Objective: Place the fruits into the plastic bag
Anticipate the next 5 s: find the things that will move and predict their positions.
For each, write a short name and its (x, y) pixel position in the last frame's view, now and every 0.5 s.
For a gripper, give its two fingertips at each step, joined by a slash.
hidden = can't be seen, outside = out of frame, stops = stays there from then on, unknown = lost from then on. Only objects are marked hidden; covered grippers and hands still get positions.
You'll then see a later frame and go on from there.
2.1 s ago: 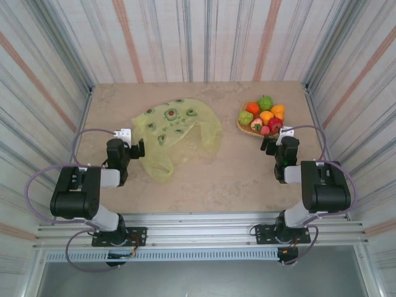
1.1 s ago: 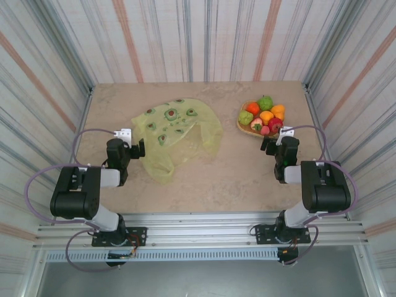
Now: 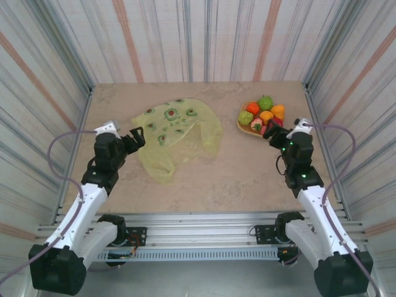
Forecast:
yellow-green plastic bag: (176, 134) (176, 134) (175, 134) (173, 133) (175, 138) (179, 142) (186, 138) (186, 132) (186, 133) (185, 132) (181, 132)
robot's left gripper: (123, 138)/(141, 129) (145, 142)/(164, 137) (144, 143)/(164, 139) (151, 137)/(173, 139) (164, 132)/(183, 142) (183, 130)/(184, 130) (176, 124)/(176, 124) (175, 126)/(175, 126) (176, 125)/(176, 125) (164, 123)/(164, 123) (170, 125)/(170, 125)
robot's right gripper: (270, 121)/(289, 130) (207, 142)/(228, 137) (207, 141)/(214, 137) (207, 129)/(207, 129) (211, 128)/(211, 128) (215, 129)/(215, 129) (204, 121)/(222, 117) (223, 145)/(242, 142) (212, 140)/(223, 142) (223, 137)/(223, 137) (214, 135)/(214, 135)

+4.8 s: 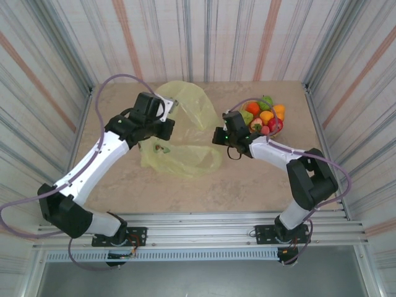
yellow-green plastic bag: (184, 131) (177, 132) (170, 137) stops
bumpy light green fruit: (246, 118) (246, 118) (246, 118) hidden hidden (246, 118) (245, 119) (245, 119) hidden (238, 98) (224, 121)
robot's left gripper: (170, 126)/(170, 126) (161, 123)/(161, 123) (158, 126)/(158, 126) (160, 126)/(160, 126) stops
robot's right gripper: (216, 135)/(216, 135) (210, 139)/(212, 140) (199, 137)/(213, 135) (228, 122)/(247, 121) (241, 118)/(260, 117) (238, 119)/(256, 116) (237, 120)/(254, 116) (238, 121)/(252, 117) (239, 120)/(251, 117) (238, 105)/(251, 103) (218, 130)/(229, 128)

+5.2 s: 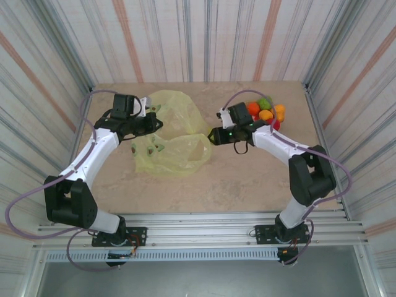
yellow-green plastic bag: (171, 134) (173, 139) (175, 143) (176, 144) (177, 145) (182, 142) (182, 141) (180, 143) (181, 144) (183, 145) (185, 145)
bumpy light green fruit: (215, 135) (200, 150) (191, 154) (186, 154) (182, 149) (180, 141) (170, 146) (164, 151) (163, 155) stops
robot's left gripper: (162, 124)/(162, 124) (167, 126)/(167, 126) (170, 128)/(171, 128) (173, 131)/(173, 131) (176, 131)/(176, 131) (180, 129)/(180, 129) (179, 128)/(179, 128) (176, 127)/(176, 127) (175, 129)/(175, 129) stops
robot's right gripper: (209, 139)/(219, 137) (195, 156)/(205, 153) (188, 160)/(197, 156) (185, 167)/(193, 161) (178, 155)/(189, 151) (176, 145)/(187, 145) (166, 141)/(178, 143) (178, 147)/(189, 146) (197, 144)/(211, 140) (212, 136)/(228, 132) (242, 120)/(263, 121)

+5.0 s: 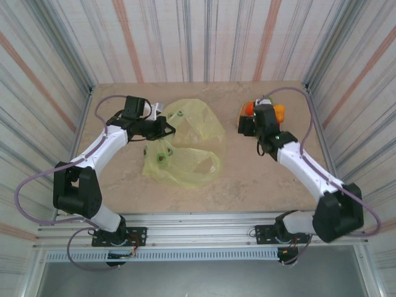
red-yellow fruit with green leaves: hidden hidden hidden (251, 122) (251, 122) hidden hidden (219, 142) (197, 150) (184, 144) (178, 142)
robot's right gripper: (242, 120)/(263, 121) (241, 120)/(260, 120) (243, 119)/(260, 119) (244, 120)/(259, 119) (244, 121)/(256, 120) (244, 121)/(255, 120) (240, 119)/(251, 118) (216, 148)/(225, 146) (191, 157)/(199, 152) (180, 145)/(190, 145) (171, 137)/(184, 140)

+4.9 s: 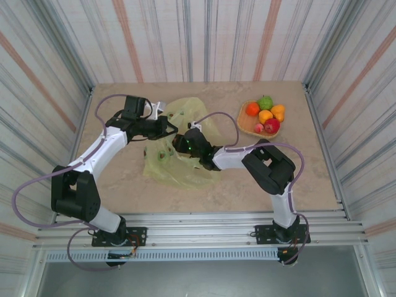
yellow-green plastic bag: (183, 145) (183, 145) (184, 145) (188, 148) (189, 148) stops
red-yellow fruit with green leaves: (178, 142) (178, 143) (178, 143) (183, 147) stops
robot's right gripper: (173, 138)/(184, 140) (177, 140)/(189, 142) (193, 145)/(204, 143) (206, 137)/(222, 135) (208, 125)/(225, 125) (228, 118)/(246, 120) (259, 121)/(278, 125) (260, 128)/(274, 131) (260, 125)/(269, 127) (261, 124)/(268, 125) (262, 123)/(265, 124)

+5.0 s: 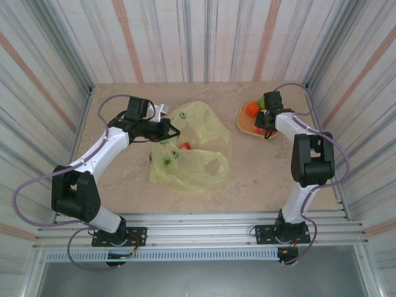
small pink peach: (258, 128) (257, 123) (247, 122) (223, 138) (197, 152) (178, 161) (177, 172) stops
robot's right gripper: (262, 123)/(266, 124) (262, 123)/(262, 123) (260, 112)/(260, 112) (230, 135)/(230, 135) (203, 149)/(203, 149) (182, 152)/(185, 152) (188, 147)/(192, 146) (209, 133)/(216, 132) (244, 122)/(265, 124) (264, 124)/(285, 130) (264, 119)/(282, 125)

